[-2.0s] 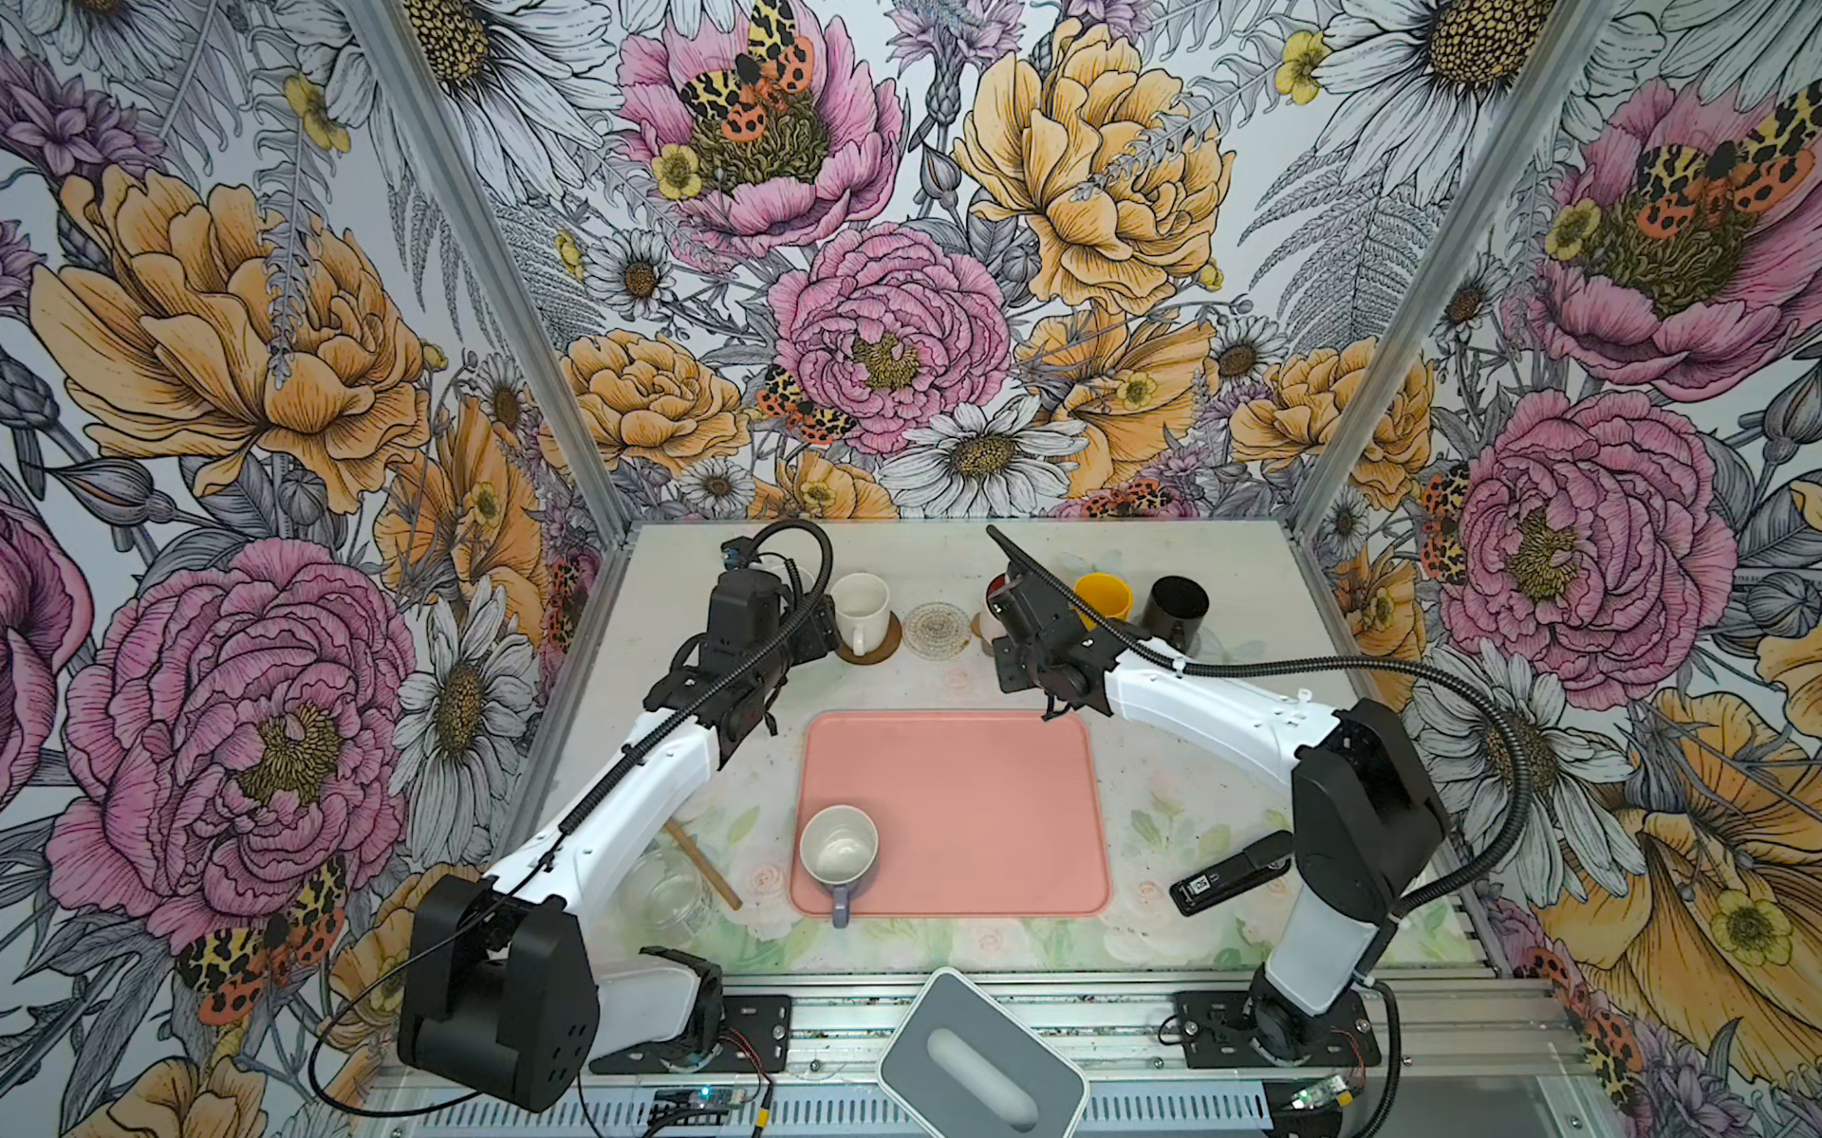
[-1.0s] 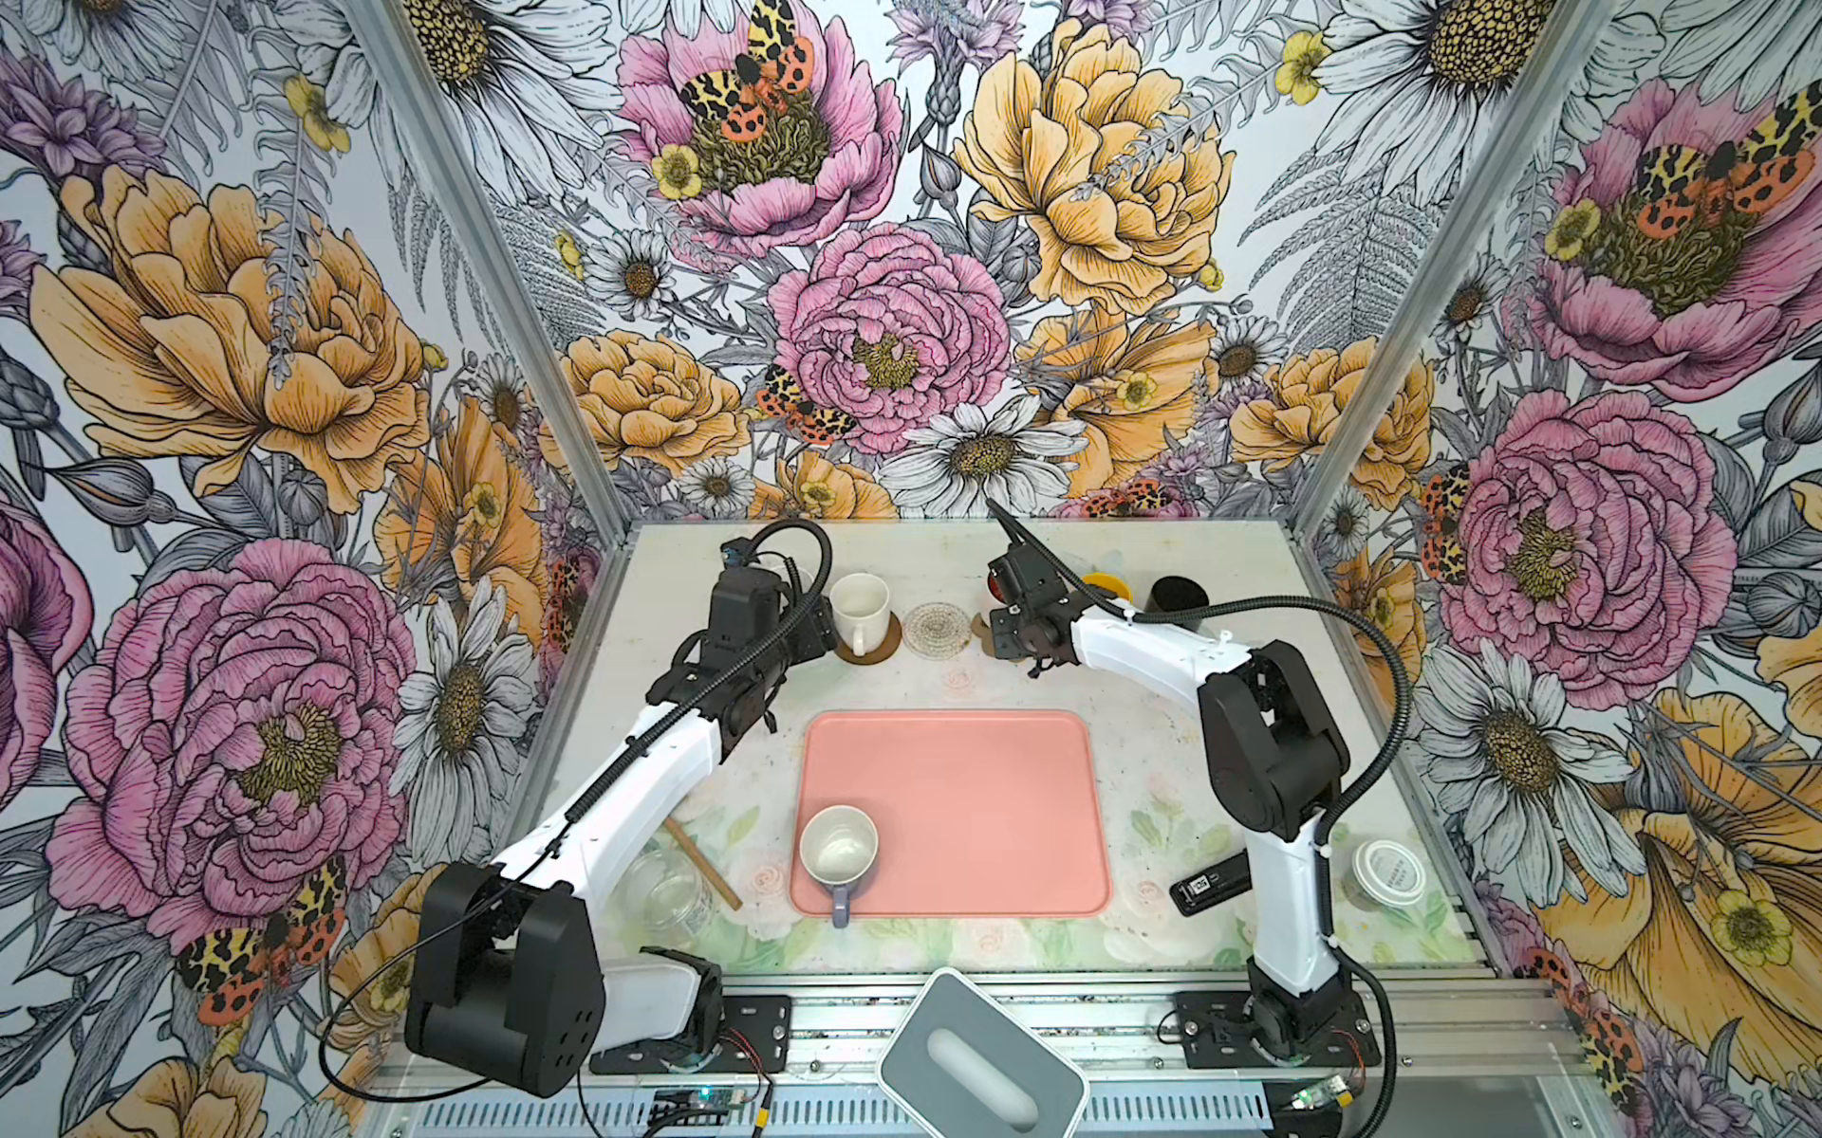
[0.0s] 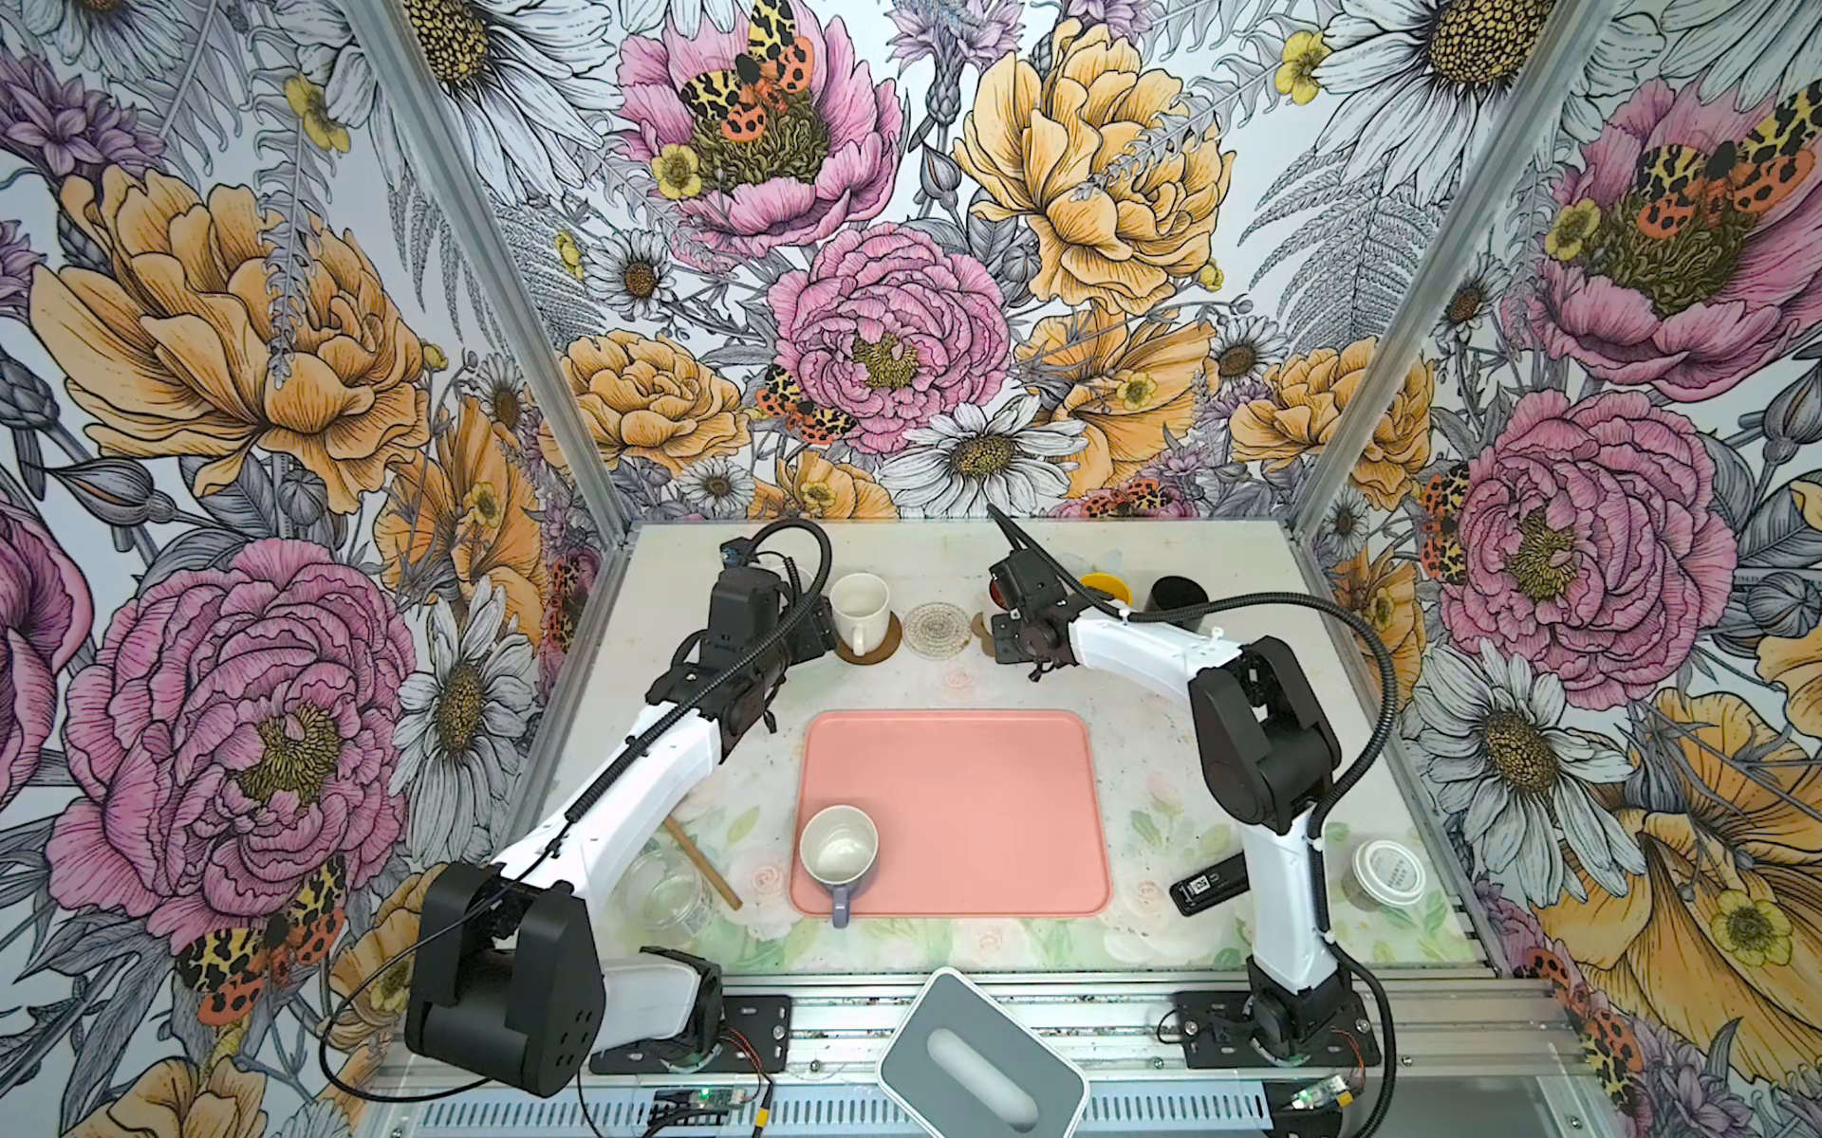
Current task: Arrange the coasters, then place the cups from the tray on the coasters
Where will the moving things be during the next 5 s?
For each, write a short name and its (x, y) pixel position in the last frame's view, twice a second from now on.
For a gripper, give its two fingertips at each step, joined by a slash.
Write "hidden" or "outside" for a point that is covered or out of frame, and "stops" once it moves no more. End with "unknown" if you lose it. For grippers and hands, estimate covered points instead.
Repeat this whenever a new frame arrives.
robot's left gripper: (774, 620)/(827, 603) (773, 621)/(827, 604) (773, 621)/(826, 604) (773, 621)/(826, 604) (773, 621)/(826, 604) (773, 621)/(826, 604) (796, 618)/(850, 604) (848, 625)/(907, 622) (842, 692)/(906, 697) (827, 792)/(894, 797) (823, 863)/(900, 872)
robot's right gripper: (1016, 638)/(1025, 637) (1018, 642)/(1027, 641) (1017, 642)/(1026, 641) (1016, 642)/(1025, 642) (1003, 642)/(1030, 640) (1014, 607)/(1050, 606) (1067, 582)/(1107, 590) (1080, 599)/(1127, 611) (1062, 584)/(1115, 596) stops

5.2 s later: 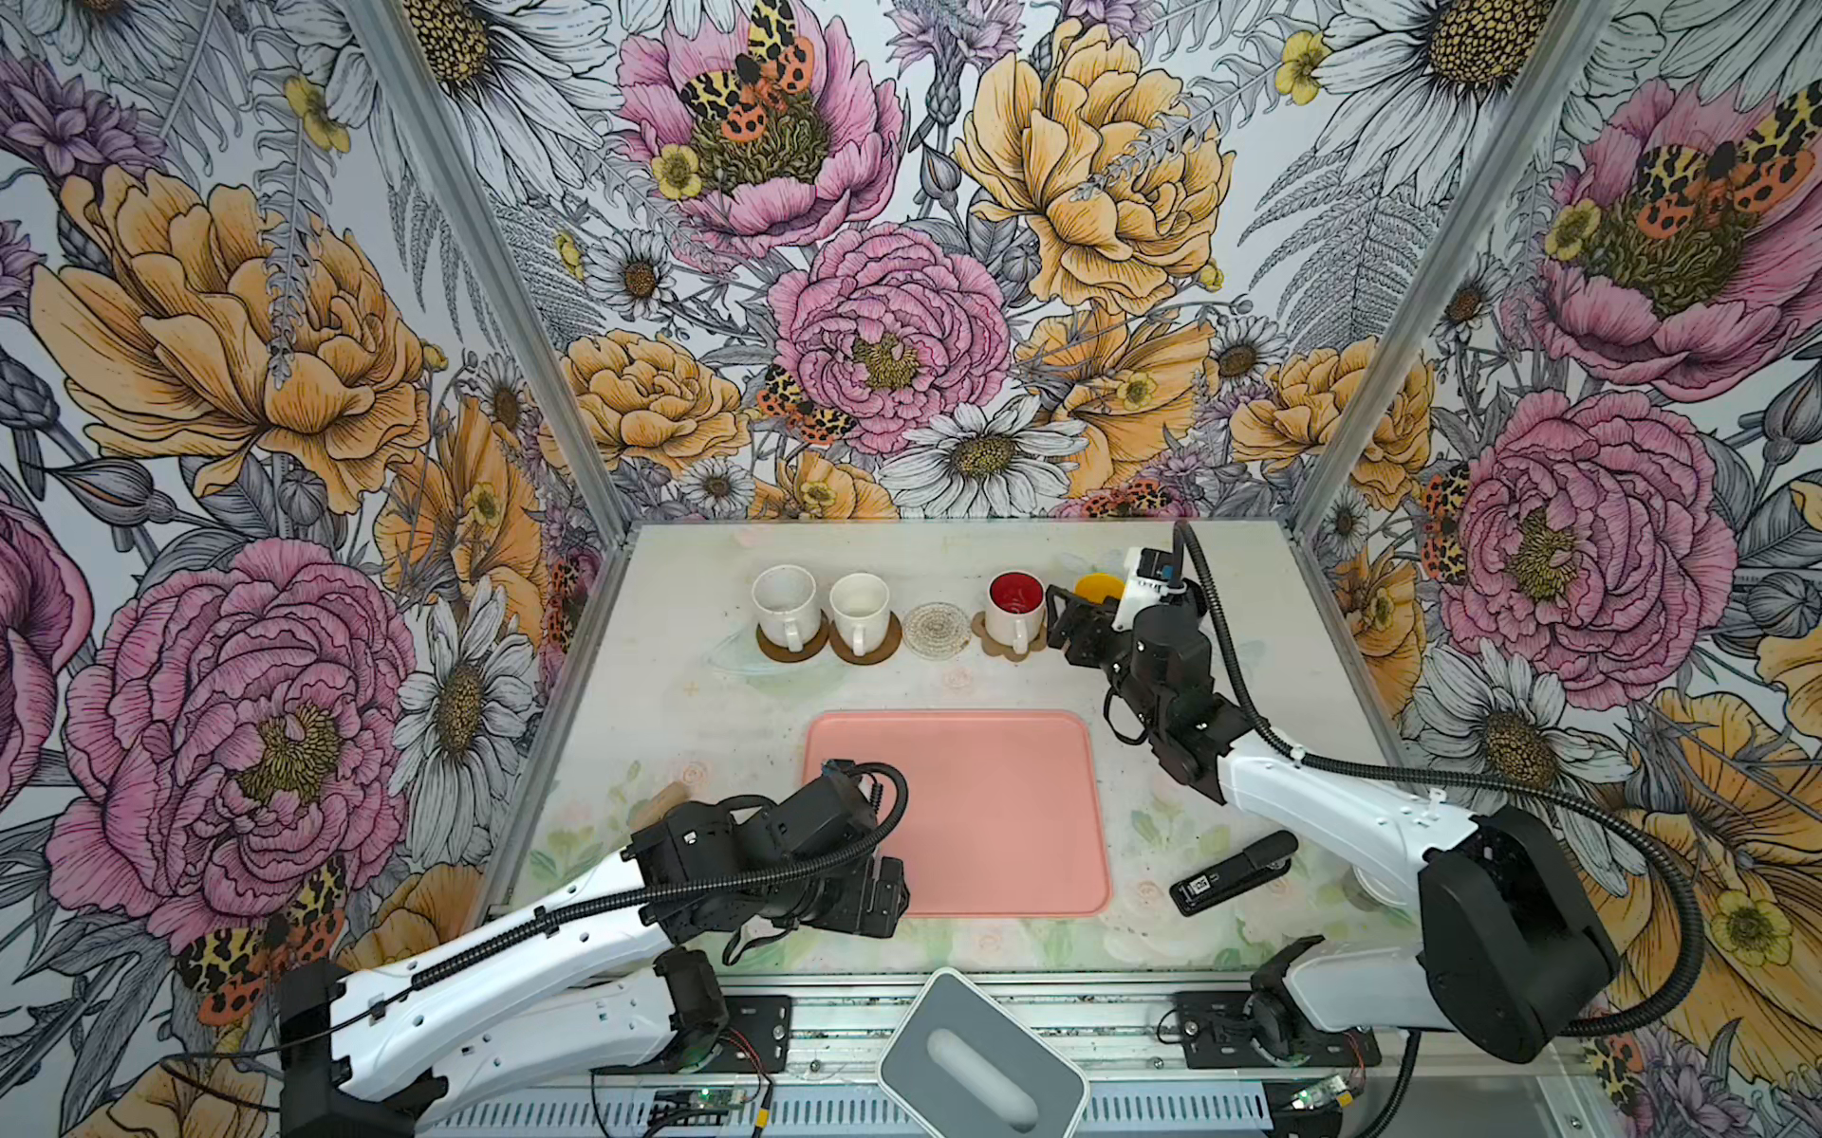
robot's left gripper: (825, 891)/(905, 902) (813, 915)/(894, 921) (810, 900)/(873, 898) (824, 898)/(865, 898) (832, 898)/(858, 897) (837, 899)/(849, 898) (837, 894)/(849, 893) (851, 871)/(863, 871) (850, 874)/(862, 874) (853, 876)/(867, 876) (847, 875)/(878, 875)

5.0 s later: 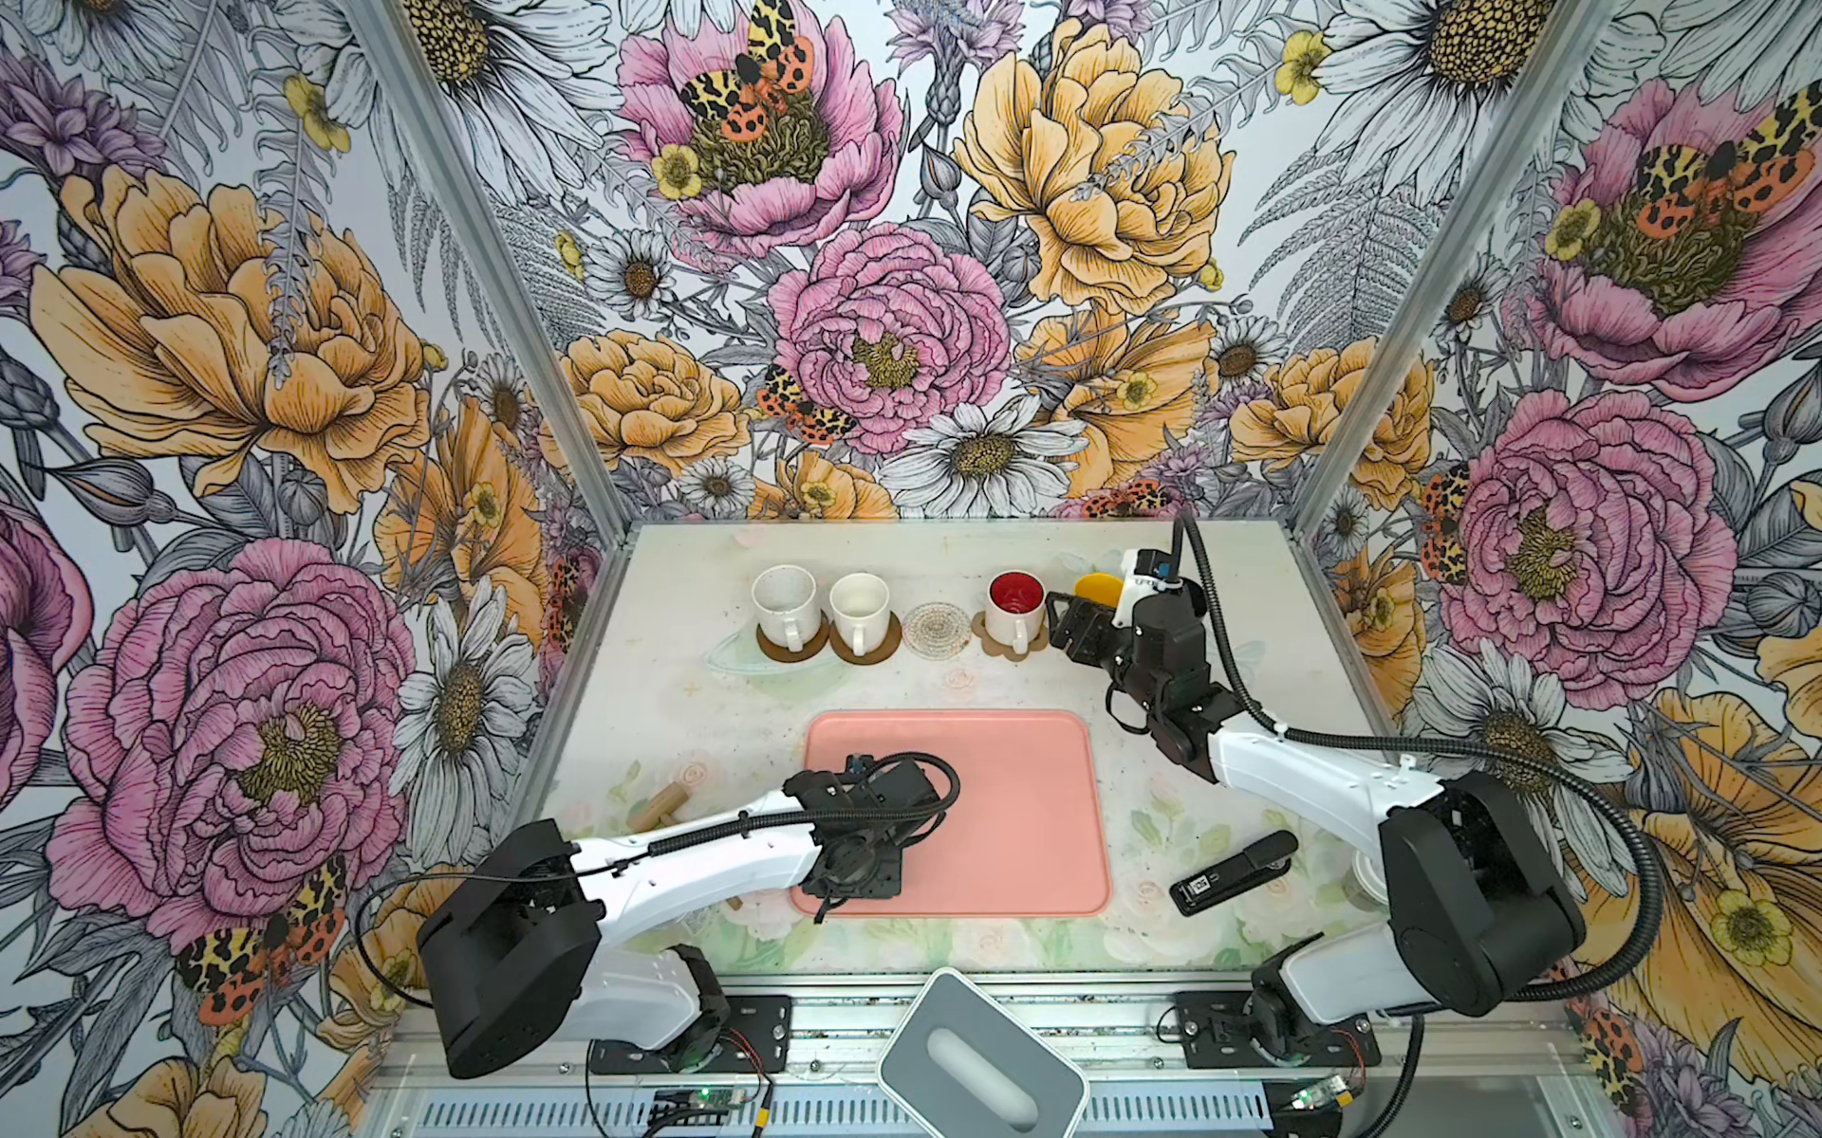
robot's left gripper: (847, 876)/(878, 876) (845, 863)/(875, 863) (850, 864)/(868, 865) (849, 858)/(875, 858) (860, 850)/(870, 851) (865, 835)/(875, 835) (888, 784)/(898, 784) (936, 701)/(945, 701) (939, 653)/(948, 653) (938, 641)/(946, 641) (938, 636)/(947, 636)
robot's right gripper: (1051, 596)/(1096, 610) (1048, 600)/(1092, 614) (1049, 599)/(1093, 613) (1049, 599)/(1093, 614) (1048, 601)/(1092, 616) (1050, 601)/(1093, 616) (1051, 600)/(1094, 615) (1066, 591)/(1109, 607) (1082, 597)/(1126, 613) (1091, 598)/(1136, 615) (1096, 601)/(1140, 619)

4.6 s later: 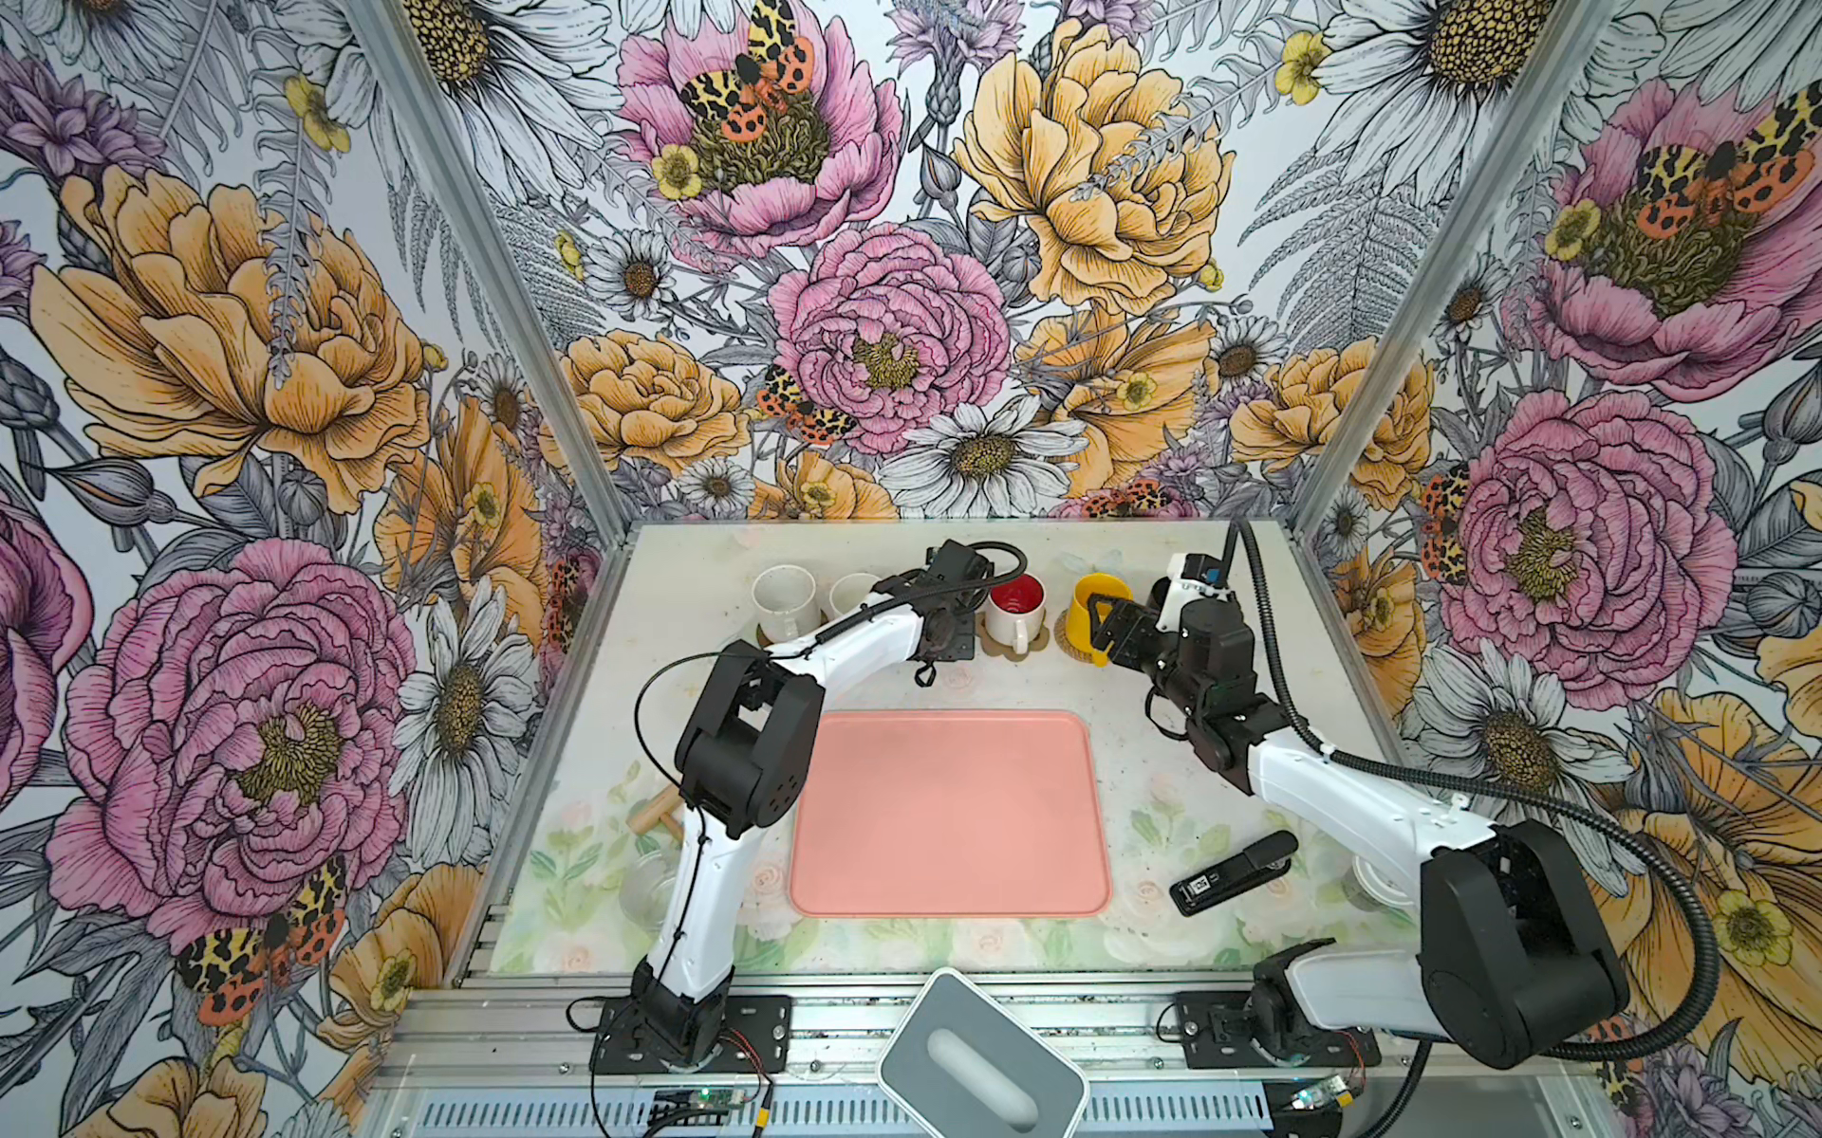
robot's left gripper: (938, 640)/(946, 640) (937, 636)/(945, 637) (935, 650)/(943, 650) (934, 651)/(943, 651) (925, 650)/(953, 651) (923, 649)/(957, 650) (933, 601)/(974, 603) (869, 578)/(940, 582) (741, 618)/(823, 614) (663, 671)/(744, 656) (640, 694)/(716, 673)
robot's right gripper: (1093, 597)/(1138, 614) (1097, 601)/(1142, 618) (1099, 601)/(1144, 618) (1100, 600)/(1144, 618) (1101, 600)/(1145, 618) (1101, 600)/(1146, 618) (1100, 604)/(1146, 622) (1097, 605)/(1142, 623) (1115, 606)/(1177, 625) (1174, 633)/(1253, 644) (1200, 672)/(1275, 683)

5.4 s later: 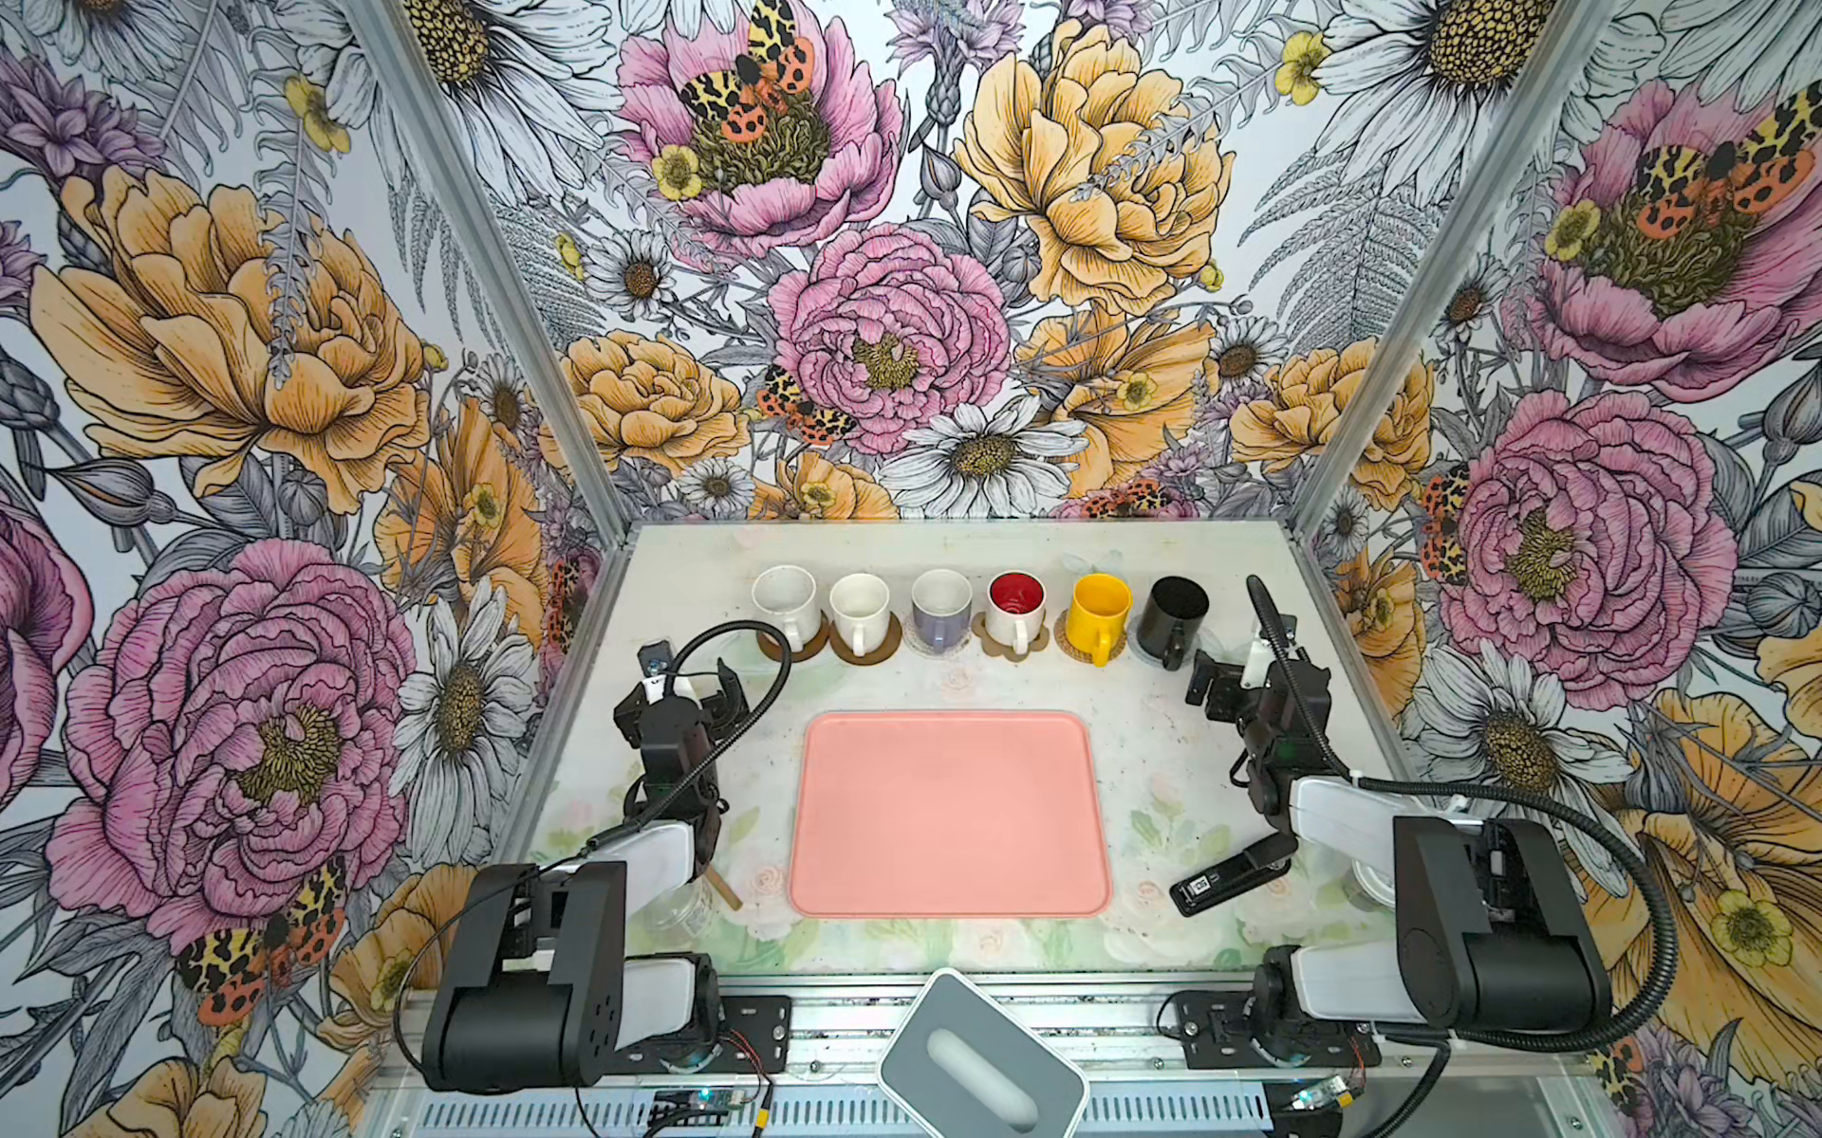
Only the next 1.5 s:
robot's left gripper: (647, 684)/(720, 664) (678, 679)/(749, 667) (680, 661)/(750, 650) (680, 661)/(750, 650)

